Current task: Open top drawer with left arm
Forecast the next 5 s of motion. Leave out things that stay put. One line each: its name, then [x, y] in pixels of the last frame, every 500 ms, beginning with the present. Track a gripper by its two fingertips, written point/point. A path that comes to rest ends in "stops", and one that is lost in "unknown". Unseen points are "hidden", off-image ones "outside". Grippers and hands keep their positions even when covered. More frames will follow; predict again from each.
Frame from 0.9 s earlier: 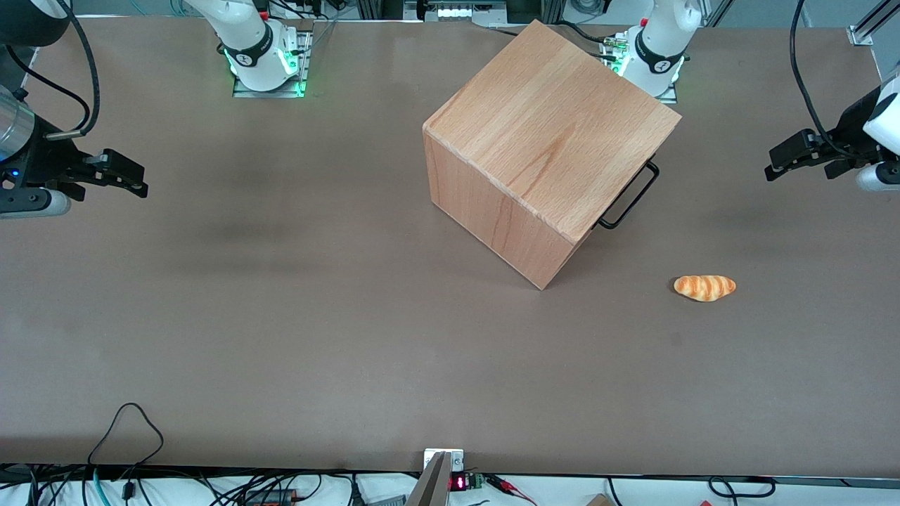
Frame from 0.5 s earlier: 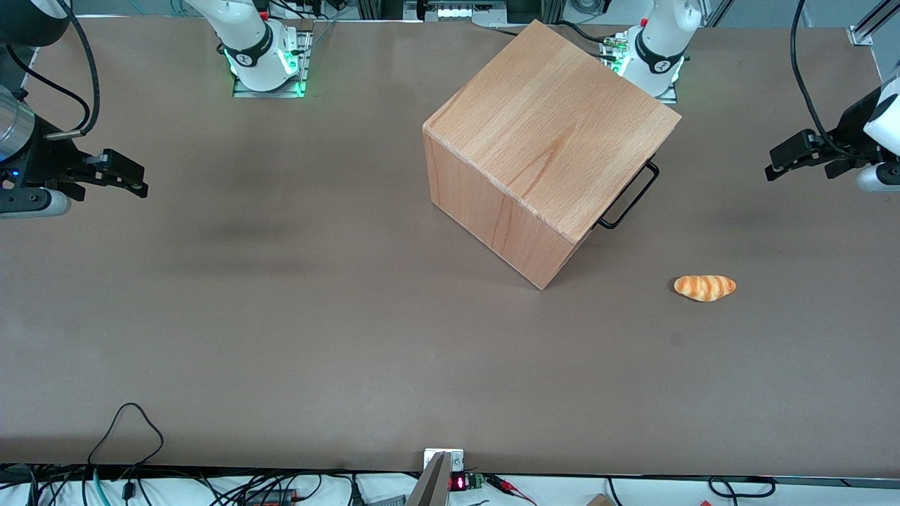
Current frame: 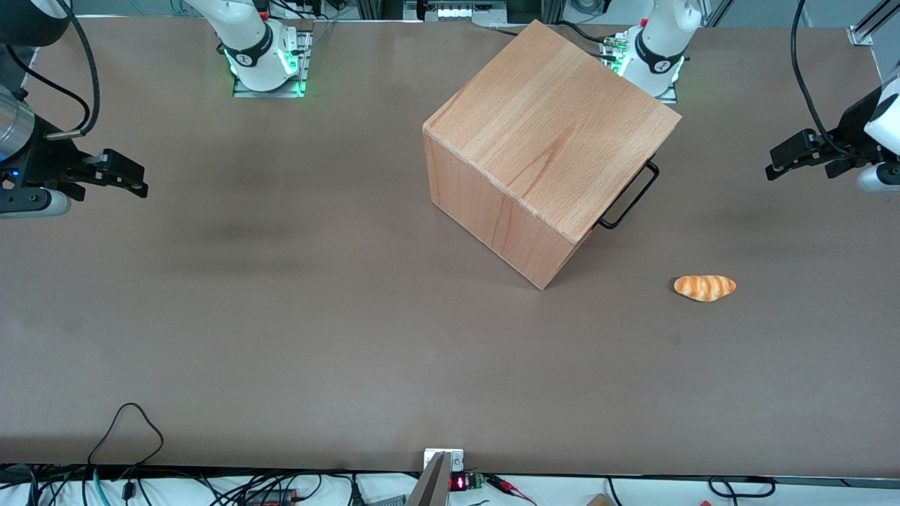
wooden drawer with black handle: [562, 160] [562, 160] [562, 160] [562, 160] [562, 160] [564, 162] [573, 167] [605, 190] [650, 220] [669, 233] [671, 236]
right gripper: [768, 179]/[768, 169] [766, 179]/[766, 169] [730, 184]/[730, 174] [687, 188]/[689, 178] [645, 190]/[648, 179] [634, 194]/[638, 184] [634, 206]/[638, 196] [668, 228]/[672, 218] [718, 253]/[722, 242] [737, 267]/[741, 255] [746, 268]/[749, 257]

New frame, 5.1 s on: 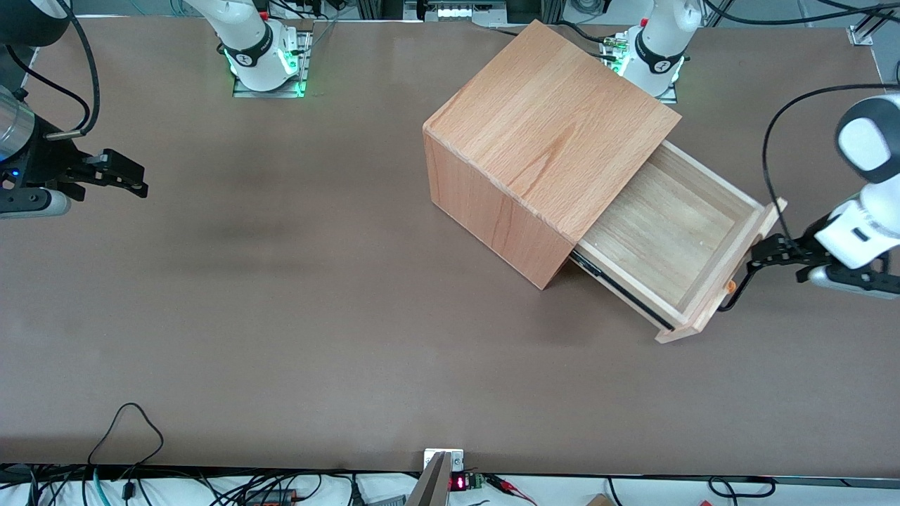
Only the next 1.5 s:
right gripper: [748, 268]/[751, 257] [793, 238]/[794, 228] [800, 187]/[800, 177] [795, 171]/[795, 162]

